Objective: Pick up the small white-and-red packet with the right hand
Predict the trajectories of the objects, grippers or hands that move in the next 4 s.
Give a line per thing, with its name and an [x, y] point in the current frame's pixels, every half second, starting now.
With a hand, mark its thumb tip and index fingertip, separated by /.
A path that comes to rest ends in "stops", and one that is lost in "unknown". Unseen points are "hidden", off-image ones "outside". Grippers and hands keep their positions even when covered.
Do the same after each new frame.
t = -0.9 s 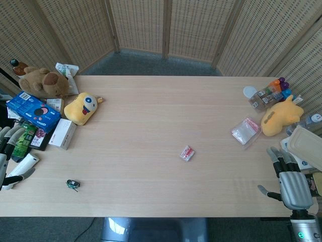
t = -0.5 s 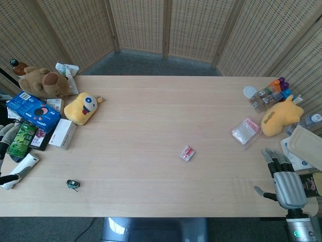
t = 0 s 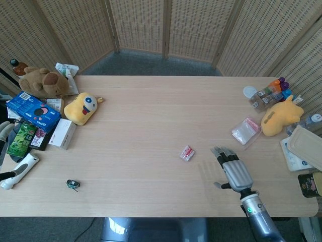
small white-and-red packet: [187, 153] [187, 153] [187, 153] [187, 153] [187, 153] [187, 153] [188, 153] [185, 149] [180, 142]
right robot hand: [215, 183]/[212, 149] [199, 170]/[197, 138] [192, 161]/[193, 136] [187, 162]/[188, 139] [185, 163]/[183, 144] [183, 162]/[181, 147] [182, 160]/[182, 149] [179, 155]/[180, 146] [174, 148]/[175, 140]

